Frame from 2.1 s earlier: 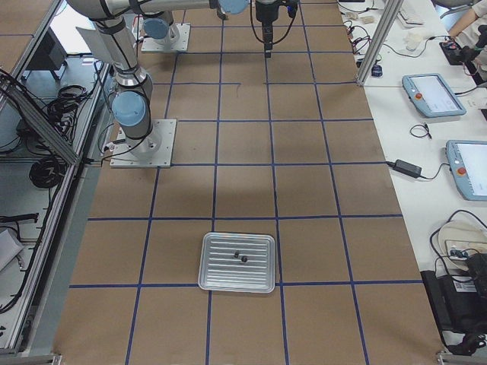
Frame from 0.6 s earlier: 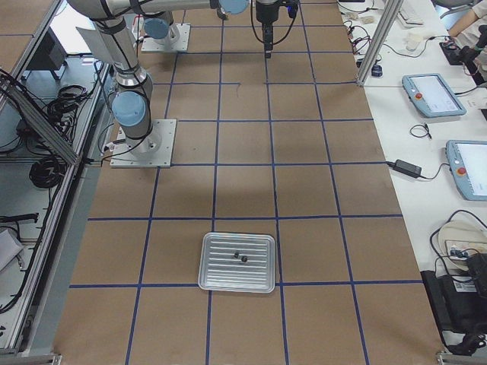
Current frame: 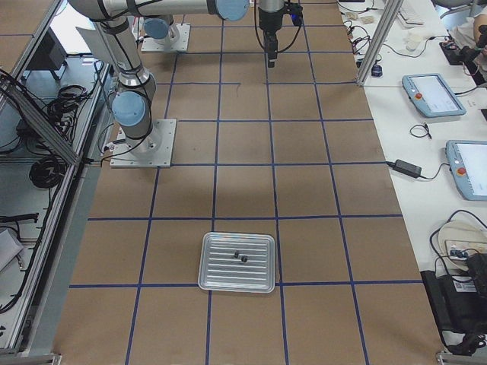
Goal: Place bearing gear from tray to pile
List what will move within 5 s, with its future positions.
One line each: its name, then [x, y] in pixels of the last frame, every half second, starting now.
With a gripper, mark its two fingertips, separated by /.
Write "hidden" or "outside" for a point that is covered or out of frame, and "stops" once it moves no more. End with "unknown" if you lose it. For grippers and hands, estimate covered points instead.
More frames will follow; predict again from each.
robot's right gripper: [268, 52]/[271, 65] [263, 89]/[271, 104] [252, 148]/[260, 169] [240, 217]/[244, 242] [240, 247]/[244, 272] [243, 251]/[244, 274] [244, 250]/[245, 273] [244, 253]/[245, 269] [246, 252]/[246, 267] [246, 255]/[247, 263] [246, 249]/[247, 255]

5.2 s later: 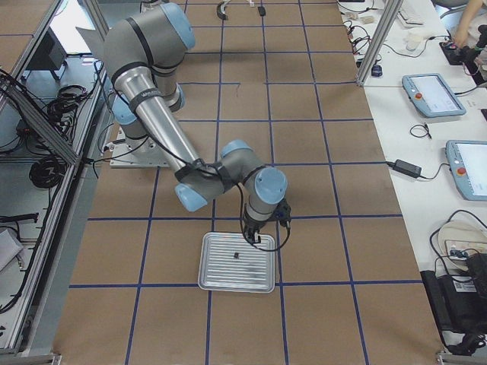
robot's left gripper: outside outside outside outside outside outside outside/[263, 0] [272, 23]/[272, 33] [274, 58]/[272, 69] [269, 74]/[267, 84] [266, 77]/[263, 86]
robot's right gripper: [247, 230]/[248, 236] [255, 149]/[256, 154] [264, 91]/[265, 96] [266, 67]/[266, 70] [264, 67]/[264, 70] [267, 67]/[267, 74] [271, 70]/[275, 82] [261, 114]/[263, 128] [249, 172]/[251, 190] [241, 225]/[244, 245] [242, 244]/[245, 266]

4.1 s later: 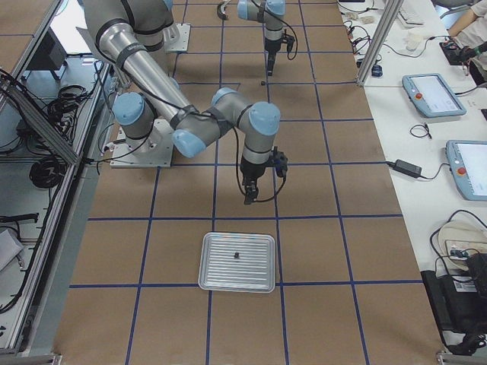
robot's left gripper: [272, 64]/[270, 75] [268, 75]/[265, 85] [265, 77]/[263, 87] [265, 81]/[263, 86] [268, 76]/[267, 79] [283, 36]/[283, 38] [274, 7]/[274, 9] [258, 0]/[258, 3] [248, 3]/[248, 5] [246, 6]/[246, 7] outside/[249, 6]
robot's right gripper: [245, 186]/[247, 204] [242, 234]/[245, 255] [241, 244]/[244, 266] [236, 243]/[238, 265] [236, 250]/[238, 261] [235, 246]/[235, 253] [242, 198]/[242, 204] [252, 131]/[252, 137] [261, 82]/[260, 86] [271, 63]/[270, 67] [271, 66]/[271, 70]

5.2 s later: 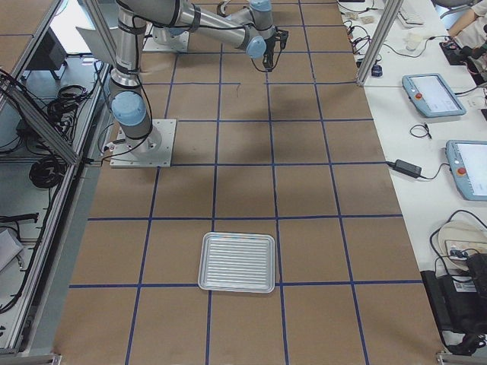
robot's left gripper: outside/[253, 4] outside/[264, 3] [278, 14]/[277, 23] [280, 42]/[277, 52] [279, 67]/[275, 77] [276, 77]/[272, 87] [275, 80]/[272, 89] [275, 83]/[273, 88] [278, 79]/[277, 82] [287, 47]/[287, 50] [278, 17]/[278, 19]
robot's right gripper: [271, 67]/[270, 71] [274, 59]/[271, 71] [280, 60]/[279, 73] [276, 58]/[274, 72] [275, 49]/[273, 64] [275, 46]/[274, 61] [277, 47]/[276, 62] [280, 45]/[279, 61] [273, 46]/[271, 61] [266, 49]/[264, 64] [269, 48]/[267, 64]

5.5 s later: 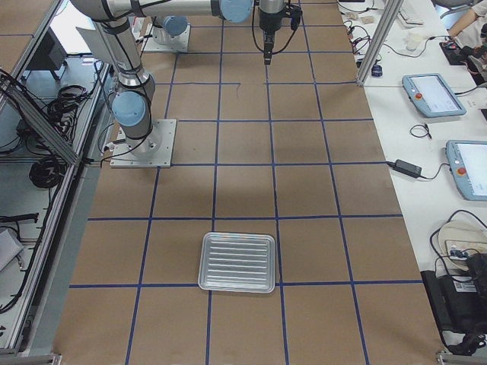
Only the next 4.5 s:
robot's left gripper: [258, 4]/[258, 6] [247, 4]/[247, 6] [245, 5]/[245, 7] [244, 6]/[244, 8] [244, 1]/[244, 7] outside outside outside outside outside

